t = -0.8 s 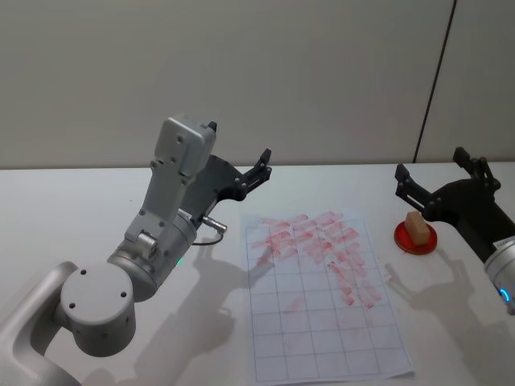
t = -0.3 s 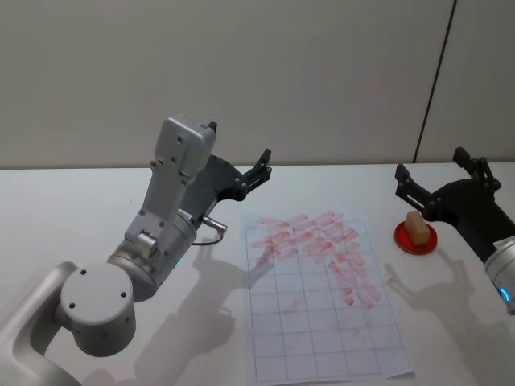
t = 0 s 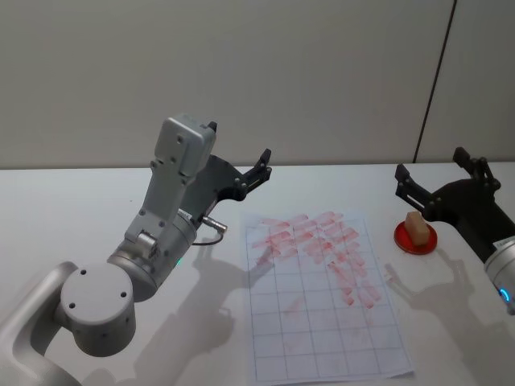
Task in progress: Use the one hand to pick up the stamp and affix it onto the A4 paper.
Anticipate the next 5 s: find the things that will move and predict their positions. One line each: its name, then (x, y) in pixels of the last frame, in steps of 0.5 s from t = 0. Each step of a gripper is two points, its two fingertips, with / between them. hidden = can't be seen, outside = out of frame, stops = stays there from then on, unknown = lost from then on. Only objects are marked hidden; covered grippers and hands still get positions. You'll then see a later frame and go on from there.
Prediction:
wooden stamp: (417, 228) (417, 228) (417, 228) (417, 228) (417, 228) (417, 228) (416, 229) (418, 232) (421, 231) (416, 204) (399, 191)
robot's right gripper: (400, 172)/(454, 156) (399, 175)/(454, 160) (407, 188)/(460, 178) (410, 209)/(461, 202) (404, 222)/(453, 215) (399, 226)/(434, 221) (405, 227)/(420, 225) (412, 233)/(423, 232) (415, 235)/(425, 233) (411, 201)/(422, 200) (392, 187)/(404, 184)

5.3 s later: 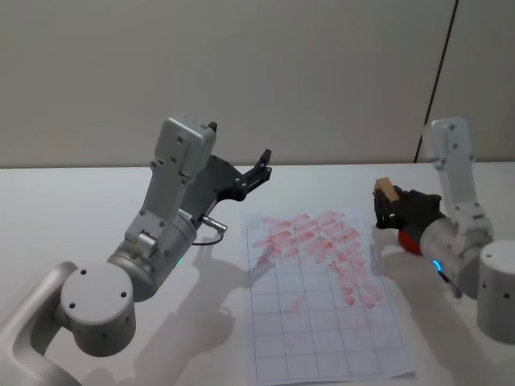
wooden stamp: (385, 195) (365, 204) (351, 213) (345, 218) (346, 217) (356, 195) (378, 161) (404, 164) (422, 196) (421, 222) (420, 226)
robot's right gripper: (380, 195)/(391, 193) (359, 204)/(370, 201) (343, 216)/(353, 213) (339, 223)/(348, 220) (340, 224)/(350, 221) (348, 200)/(358, 198) (367, 152)/(378, 150) (401, 161)/(412, 159) (415, 196)/(426, 194) (414, 225)/(425, 223) (402, 225)/(433, 219)

